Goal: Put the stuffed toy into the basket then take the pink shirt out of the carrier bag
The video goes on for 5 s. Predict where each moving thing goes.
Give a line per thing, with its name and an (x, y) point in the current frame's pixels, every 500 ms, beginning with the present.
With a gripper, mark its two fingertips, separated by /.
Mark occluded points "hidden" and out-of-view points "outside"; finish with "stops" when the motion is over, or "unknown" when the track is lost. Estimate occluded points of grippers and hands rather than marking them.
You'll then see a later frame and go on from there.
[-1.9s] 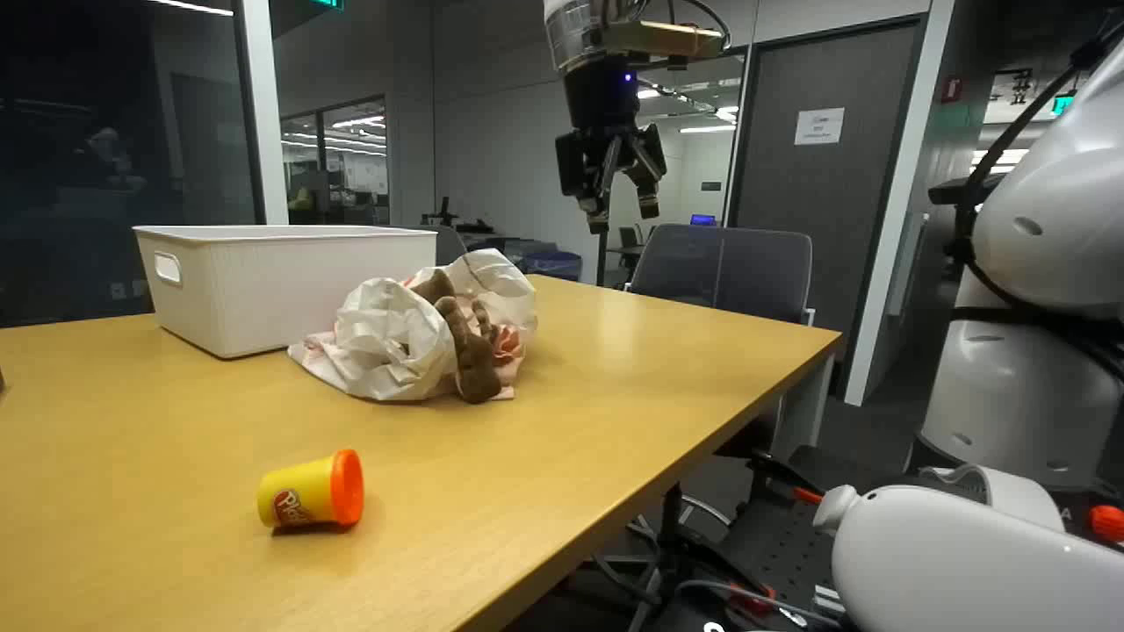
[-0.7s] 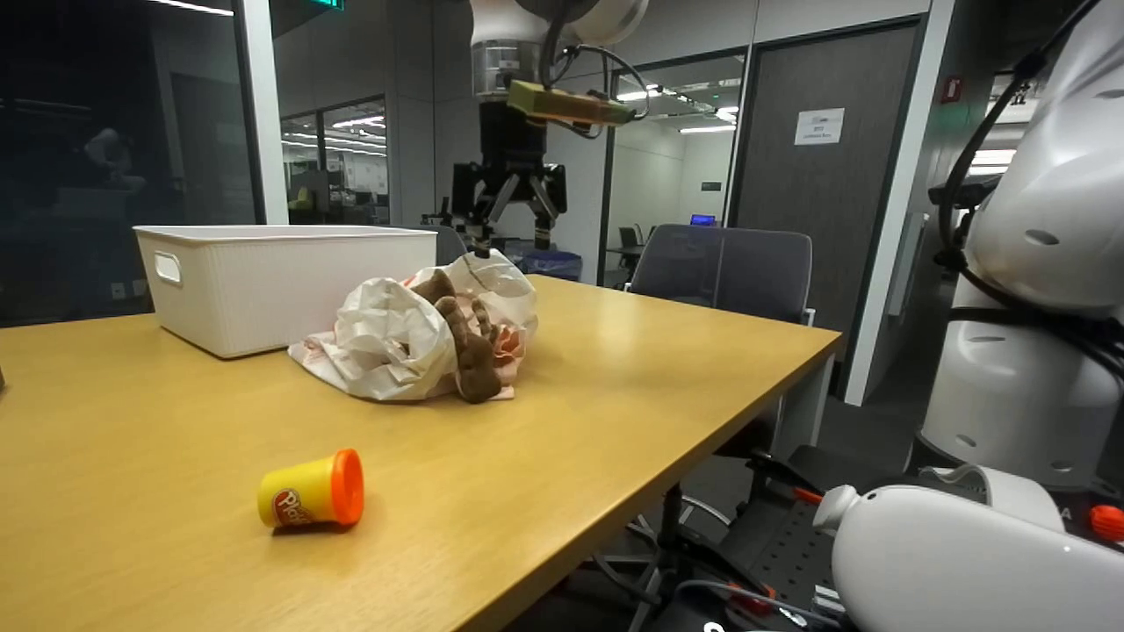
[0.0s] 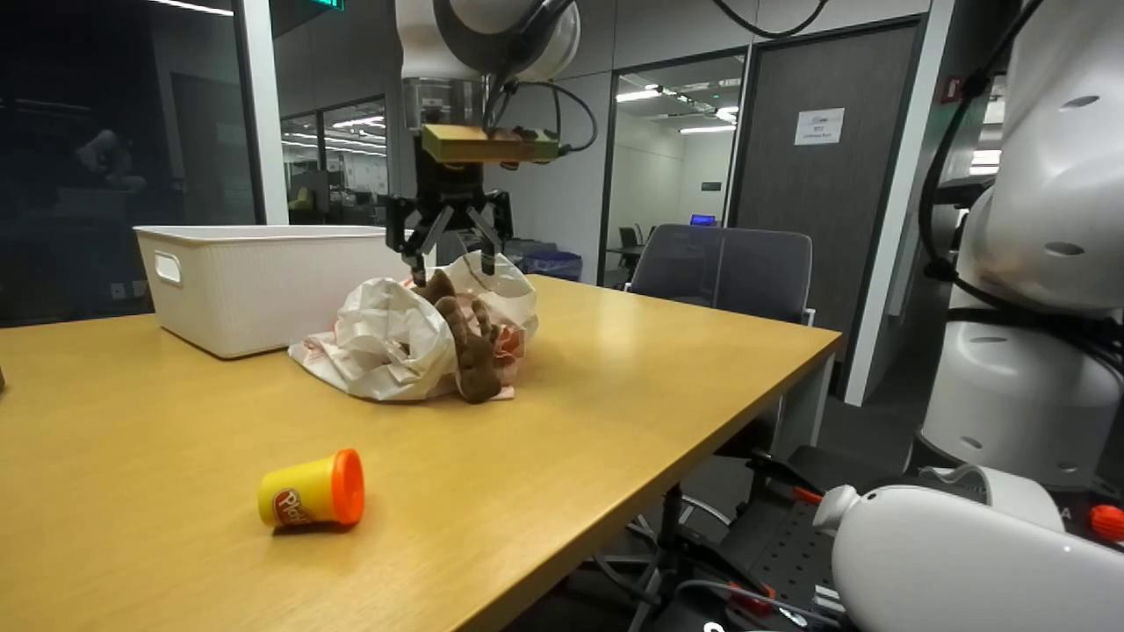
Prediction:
brown stuffed toy: (462, 337) (462, 339) (462, 338) (460, 323) (443, 264) (396, 213) (349, 162) (312, 130) (302, 133) hidden hidden
gripper: (487, 272)/(424, 283) (476, 301)/(423, 318) (451, 316)/(428, 323) (437, 313)/(432, 315) (432, 239)/(427, 241) (403, 124)/(398, 127) (333, 104)/(330, 108) (296, 93)/(287, 106) (303, 76)/(274, 110) (326, 76)/(291, 112) (380, 104)/(341, 128)

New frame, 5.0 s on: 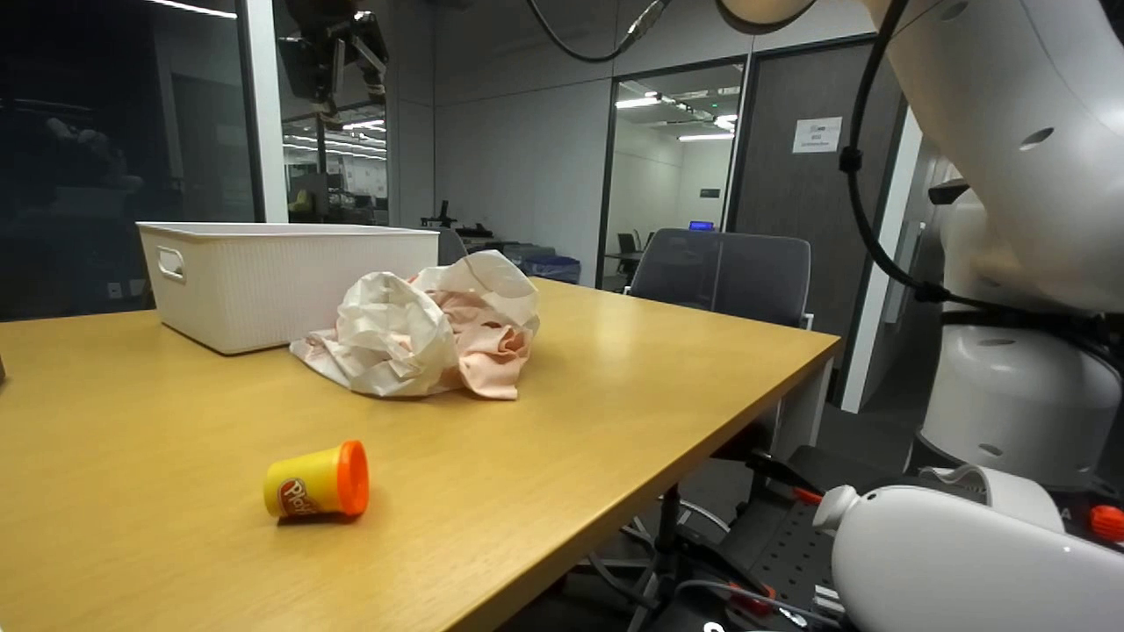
pink shirt: (474, 342) (474, 342) (474, 342) (474, 343) (475, 345) (475, 346) (476, 348) (476, 348) (473, 341) (438, 268) (482, 189)
gripper: (380, 104)/(341, 128) (421, 193)/(370, 210) (478, 261)/(428, 282) (527, 307)/(473, 319) (510, 300)/(455, 307) (509, 319)/(454, 328) (492, 337)/(449, 344) (476, 341)/(465, 342) (467, 329)/(465, 330) (438, 222)/(436, 222) (450, 49)/(448, 49)

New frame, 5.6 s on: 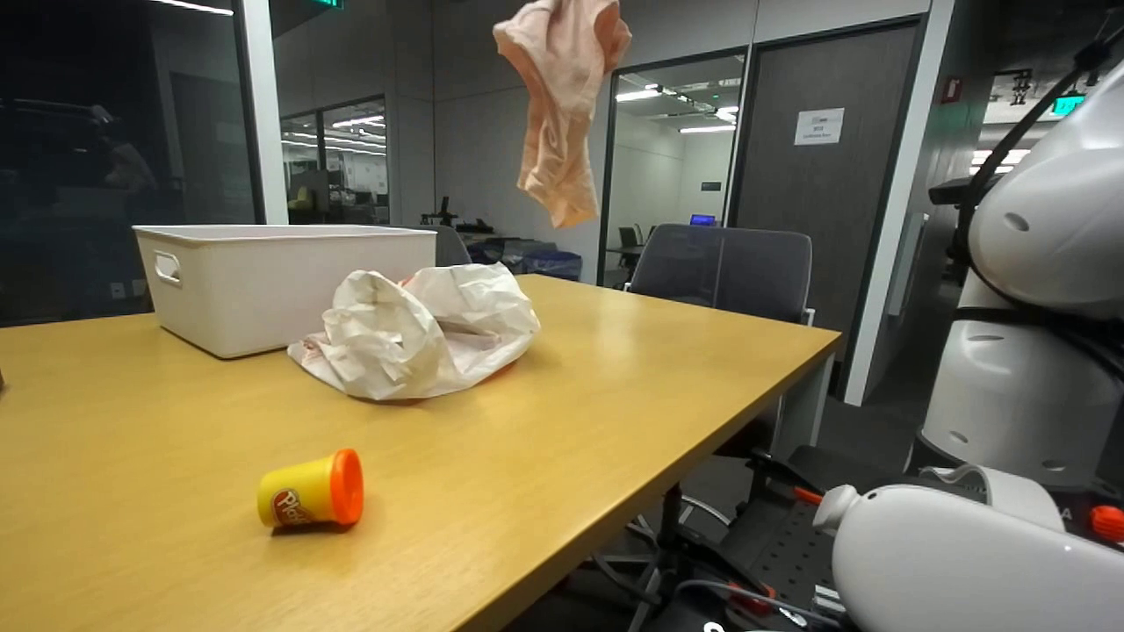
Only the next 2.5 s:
pink shirt: (560, 97) (589, 196) (617, 296) (631, 337) stops
gripper: outside (609, 139)/(607, 139) (632, 274)/(630, 274) (645, 292)/(618, 298) (632, 229)/(579, 236) (611, 147)/(558, 149)

